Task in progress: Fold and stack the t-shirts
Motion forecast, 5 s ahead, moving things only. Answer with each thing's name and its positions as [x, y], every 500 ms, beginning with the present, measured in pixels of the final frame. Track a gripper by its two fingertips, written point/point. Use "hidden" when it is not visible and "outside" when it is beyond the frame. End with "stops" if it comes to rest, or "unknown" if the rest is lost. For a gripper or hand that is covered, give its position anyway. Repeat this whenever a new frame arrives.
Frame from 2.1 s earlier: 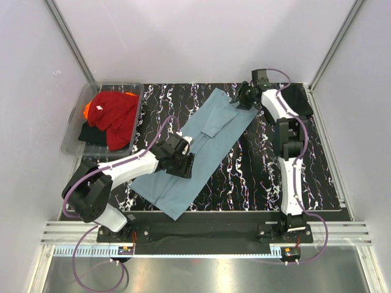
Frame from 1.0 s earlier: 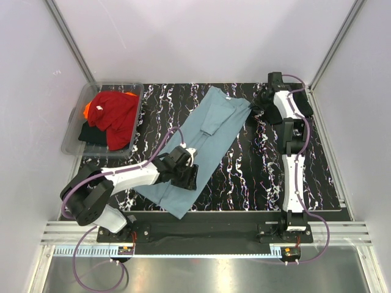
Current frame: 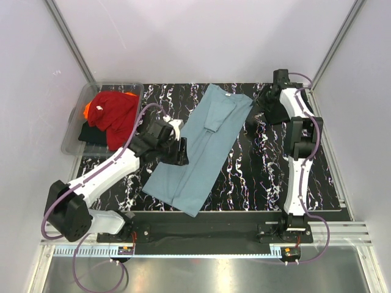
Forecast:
blue-grey t-shirt: [200, 151] [200, 151] [200, 151] [203, 152] [208, 152] stops
robot's left gripper: [179, 161]/[188, 163] [175, 174]/[181, 175] [178, 176]/[181, 176] [185, 178]/[185, 178] [194, 179]/[194, 179] [201, 179]/[201, 179] [194, 180]/[196, 180] [200, 182]/[206, 184] [200, 191]/[207, 193] [202, 199]/[207, 200] [201, 201]/[204, 201]
robot's right gripper: [250, 106]/[256, 111] [242, 119]/[248, 123] [245, 111]/[250, 114] [256, 101]/[259, 103] [253, 97]/[255, 100] [253, 97]/[257, 101] [251, 112]/[256, 117] [237, 137]/[243, 141] [234, 140]/[239, 144] stops

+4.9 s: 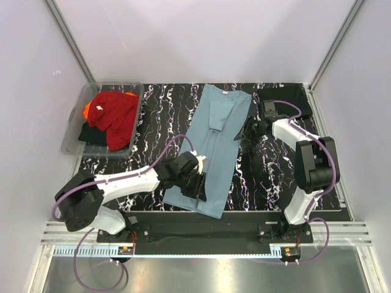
robot's left gripper: [202, 200]/[206, 200] [195, 204]/[197, 204] [210, 207]/[212, 209] [213, 215]/[215, 217] [218, 219]/[219, 220] [220, 219]/[222, 220] [227, 212]/[230, 214] [202, 180]/[207, 183] [168, 181]/[178, 183] [170, 190]/[176, 190] [172, 190]/[177, 190]
robot's right gripper: [235, 140]/[241, 144] [237, 138]/[243, 142] [244, 119]/[250, 123] [242, 108]/[246, 111] [249, 99]/[252, 101] [250, 98]/[250, 98] [250, 95]/[253, 98] [251, 126]/[255, 130] [228, 190]/[234, 194] [225, 205]/[231, 209] [223, 211]/[229, 215]

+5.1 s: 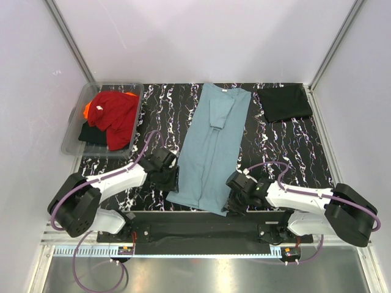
blue-grey t-shirt: [211, 150] [213, 150] [216, 151] [219, 153] [219, 153] [220, 155] [220, 146] [221, 137] [221, 132] [221, 129] [221, 128]
robot's left gripper: [172, 191]/[178, 191] [172, 193]/[181, 194] [178, 202]/[185, 203] [179, 203]/[187, 204] [186, 212]/[186, 212] [192, 213]/[192, 213] [193, 184]/[193, 184] [197, 149]/[197, 149] [196, 132]/[196, 132] [198, 126]/[198, 126] [197, 123]/[197, 123]
robot's right gripper: [223, 211]/[228, 214] [230, 210]/[230, 210] [237, 211]/[237, 211] [243, 212]/[243, 212] [243, 212]/[243, 212] [245, 214]/[245, 214] [241, 186]/[241, 186] [242, 153]/[242, 153] [245, 135]/[245, 135] [245, 129]/[245, 129] [244, 127]/[244, 127]

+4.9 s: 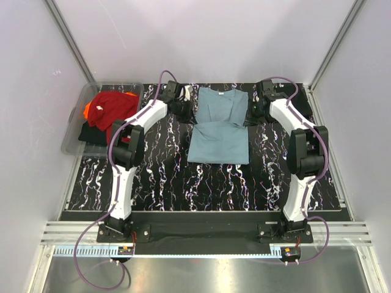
blue-grey t-shirt: [221, 128] [221, 128] [221, 128] [221, 128] [221, 128] [221, 128] [220, 132] [219, 142] stops
robot's left gripper: [196, 123]/[196, 123] [195, 121]/[197, 121] [189, 122]/[194, 121] [186, 152]/[193, 151] [187, 153]/[193, 152] [187, 155]/[193, 155] [190, 158]/[190, 158] [184, 176]/[186, 176] [189, 158]/[193, 157] [199, 148]/[202, 148] [193, 144]/[196, 144]
robot's right gripper: [245, 125]/[245, 125] [243, 123]/[244, 123] [244, 128]/[252, 130] [244, 151]/[253, 154] [242, 159]/[251, 162] [241, 159]/[248, 162] [246, 166]/[246, 166] [247, 180]/[248, 180] [253, 167]/[256, 169] [247, 147]/[249, 148] [247, 146]/[248, 147]

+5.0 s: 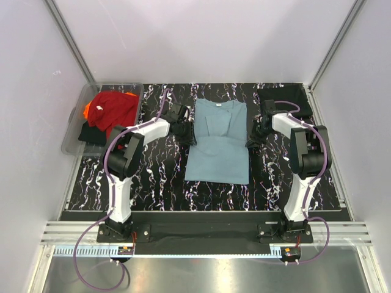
robot's left gripper: [193, 144]/[196, 144] [191, 143]/[194, 143] [192, 131]/[196, 131] [188, 155]/[192, 155] [181, 161]/[185, 160] [196, 133]/[199, 133] [194, 141]/[197, 141] [188, 136]/[194, 136] [187, 166]/[190, 165] [189, 170]/[189, 170] [188, 170]/[188, 170]
robot's right gripper: [247, 146]/[248, 147] [248, 145]/[250, 146] [236, 131]/[236, 131] [219, 142]/[219, 142] [221, 145]/[221, 145] [223, 138]/[223, 138] [226, 145]/[226, 145] [231, 137]/[235, 140] [240, 168]/[247, 174] [246, 185]/[251, 189] [247, 185]/[250, 187]

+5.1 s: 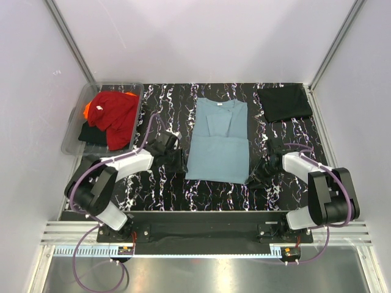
blue-grey t-shirt: [219, 142] [219, 142] [218, 143] [218, 143] [218, 144] [218, 145] [216, 139] [216, 133] stops
robot's left gripper: [183, 171]/[187, 171] [183, 178]/[189, 177] [186, 178]/[190, 177] [188, 176]/[188, 176] [188, 182]/[188, 182] [189, 158]/[189, 158] [186, 124]/[186, 124] [195, 106]/[195, 106] [186, 103]/[190, 102] [188, 115]/[192, 114] [193, 136]/[197, 136]
robot's right gripper: [246, 183]/[250, 186] [246, 180]/[251, 186] [248, 182]/[248, 182] [249, 178]/[249, 178] [256, 175]/[256, 175] [256, 152]/[256, 152] [248, 120]/[248, 120] [243, 110]/[243, 110] [245, 106]/[248, 110] [243, 125]/[251, 131] [240, 148]/[244, 150]

